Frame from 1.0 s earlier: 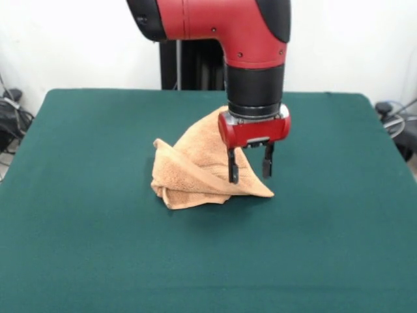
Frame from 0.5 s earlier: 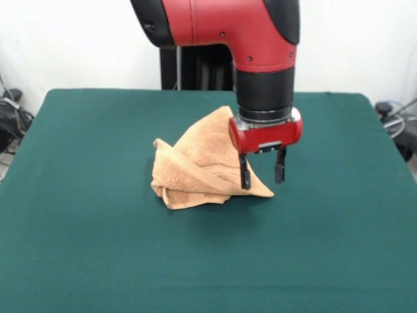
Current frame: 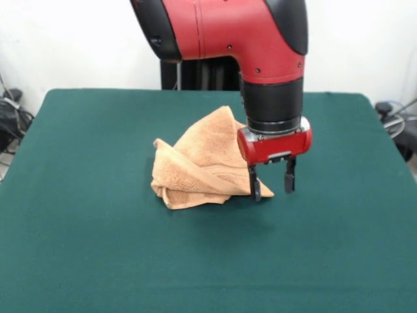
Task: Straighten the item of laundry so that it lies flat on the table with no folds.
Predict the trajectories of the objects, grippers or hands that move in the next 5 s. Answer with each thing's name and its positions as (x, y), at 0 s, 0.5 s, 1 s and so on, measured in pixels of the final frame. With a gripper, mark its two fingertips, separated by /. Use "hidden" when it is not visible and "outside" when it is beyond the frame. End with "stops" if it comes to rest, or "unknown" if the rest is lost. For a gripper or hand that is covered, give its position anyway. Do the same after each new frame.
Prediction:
gripper: (288, 191)/(264, 197) (289, 186)/(265, 192) (274, 162)/(249, 167) (261, 148)/(237, 153) (263, 156)/(241, 162) (277, 168)/(256, 174) (288, 178)/(268, 186) (286, 182)/(267, 188) (277, 187)/(267, 190) (259, 193)/(259, 193) (259, 193)/(259, 193)

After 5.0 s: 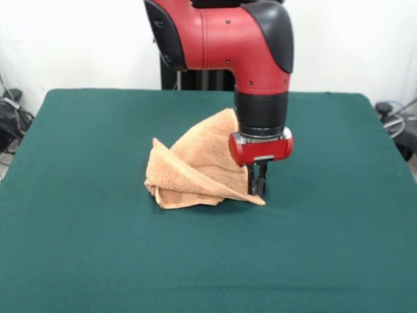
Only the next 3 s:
gripper: (259, 193)/(259, 193) (258, 193)/(258, 193) (252, 172)/(252, 172) (231, 160)/(206, 160) (215, 161)/(190, 161) (217, 162)/(192, 162) (224, 170)/(201, 172)

